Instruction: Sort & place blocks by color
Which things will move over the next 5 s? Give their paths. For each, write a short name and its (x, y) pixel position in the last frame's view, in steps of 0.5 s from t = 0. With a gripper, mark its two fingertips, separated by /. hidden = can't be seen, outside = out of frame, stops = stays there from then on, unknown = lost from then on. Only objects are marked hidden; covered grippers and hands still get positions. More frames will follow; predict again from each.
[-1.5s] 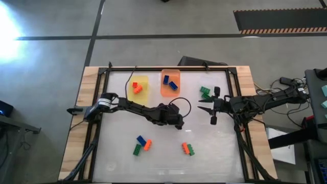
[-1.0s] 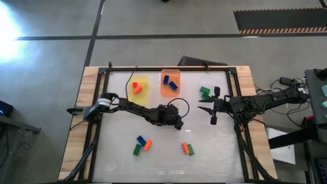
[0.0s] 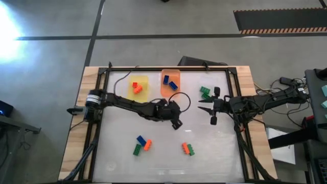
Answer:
robot's left gripper: (176, 110)/(179, 114) (171, 93)/(171, 97) (172, 74)/(174, 77) (171, 73)/(174, 75) (171, 74)/(174, 77) (173, 72)/(177, 76) (180, 92)/(182, 99) (174, 116)/(174, 124) (164, 119)/(164, 126) (160, 117)/(161, 125) (160, 117)/(160, 125)
robot's right gripper: (198, 107)/(199, 102) (198, 107)/(199, 102) (198, 106)/(199, 102) (198, 106)/(199, 101) (198, 106)/(199, 101) (198, 106)/(199, 101) (198, 106)/(199, 101) (197, 107)/(198, 103) (188, 117)/(188, 113) (183, 127)/(183, 124) (189, 137)/(189, 135)

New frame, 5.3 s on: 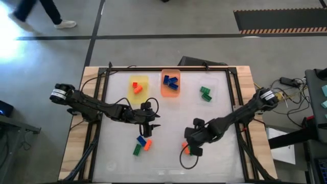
orange block: (148, 145) (148, 145) (148, 145) (149, 146) (149, 145) hidden hidden (151, 127) (146, 98) (137, 87) (139, 87)
robot's left gripper: (160, 117)/(160, 125) (160, 118)/(160, 125) (147, 131)/(149, 139) (149, 137)/(150, 145) (148, 138)/(151, 144) (148, 139)/(151, 145) (150, 141)/(151, 143) (154, 127)/(154, 129) (149, 95)/(150, 97) (141, 80)/(143, 82) (143, 81)/(146, 82)
robot's right gripper: (190, 140)/(191, 138) (192, 145)/(192, 144) (188, 138)/(188, 136) (187, 137)/(187, 135) (188, 140)/(188, 138) (188, 140)/(187, 139) (187, 137)/(187, 135) (184, 133)/(184, 131) (187, 128)/(187, 126) (190, 121)/(190, 120) (191, 121)/(191, 120)

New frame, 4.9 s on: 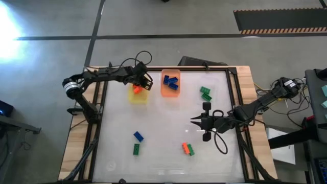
robot's left gripper: (143, 82)/(145, 83) (143, 81)/(146, 82) (143, 80)/(147, 82) (145, 85)/(149, 88) (145, 109)/(147, 114) (143, 123)/(143, 129) (139, 128)/(138, 134) (138, 131)/(135, 139) stops

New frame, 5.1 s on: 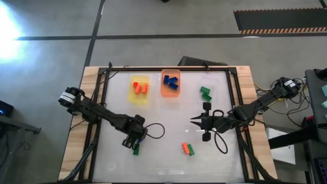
blue block: (137, 140) hidden (153, 128) (163, 127) (162, 124) (162, 124) (162, 124) (162, 123) (162, 123) (165, 116) (170, 99)
robot's left gripper: (140, 131)/(136, 138) (140, 130)/(138, 134) (152, 124)/(151, 128) (163, 123)/(163, 128) (163, 120)/(163, 126) (163, 120)/(163, 126) (163, 120)/(163, 125) (163, 119)/(163, 125) (163, 119)/(163, 125) (162, 116)/(163, 127) (155, 103)/(159, 113)
robot's right gripper: (191, 121)/(191, 120) (191, 121)/(191, 120) (190, 122)/(190, 120) (184, 128)/(184, 126) (174, 129)/(174, 127) (169, 125)/(169, 118) (164, 128)/(164, 116) (161, 127)/(161, 118) (161, 125)/(161, 120) (161, 121)/(162, 116) (168, 100)/(170, 96)

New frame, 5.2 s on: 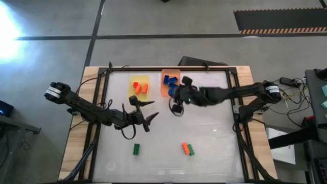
blue block: (171, 91) (168, 81) hidden hidden (168, 92) stops
robot's left gripper: (155, 102)/(159, 112) (144, 94)/(149, 104) (141, 93)/(147, 103) (141, 93)/(147, 103) (141, 96)/(146, 105) (145, 102)/(150, 110) (150, 111)/(154, 119) (151, 113)/(156, 120) (150, 126)/(155, 130) (138, 139)/(147, 143) (130, 146)/(139, 149)
robot's right gripper: (170, 94)/(171, 90) (168, 82)/(170, 78) (170, 82)/(171, 78) (169, 85)/(171, 80) (169, 88)/(171, 82) (168, 101)/(168, 94) (170, 119)/(170, 113) (173, 119)/(173, 114) (180, 116)/(180, 112) stops

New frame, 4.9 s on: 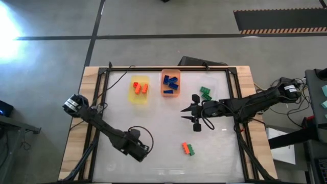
green block: hidden hidden hidden hidden hidden hidden (163, 133) (164, 125) (165, 123) stops
robot's left gripper: (131, 146)/(140, 149) (130, 146)/(139, 149) (132, 147)/(140, 150) (134, 148)/(139, 151) (136, 148)/(139, 150) (150, 131)/(152, 135) (164, 130)/(165, 136) (167, 123)/(167, 128) (168, 119)/(168, 125) stops
robot's right gripper: (181, 116)/(181, 112) (181, 116)/(181, 112) (181, 116)/(181, 112) (181, 116)/(181, 112) (181, 116)/(181, 112) (180, 116)/(180, 112) (181, 124)/(180, 119) (178, 127)/(176, 122) (167, 127)/(166, 115) (164, 125)/(163, 115) (164, 122)/(164, 117)

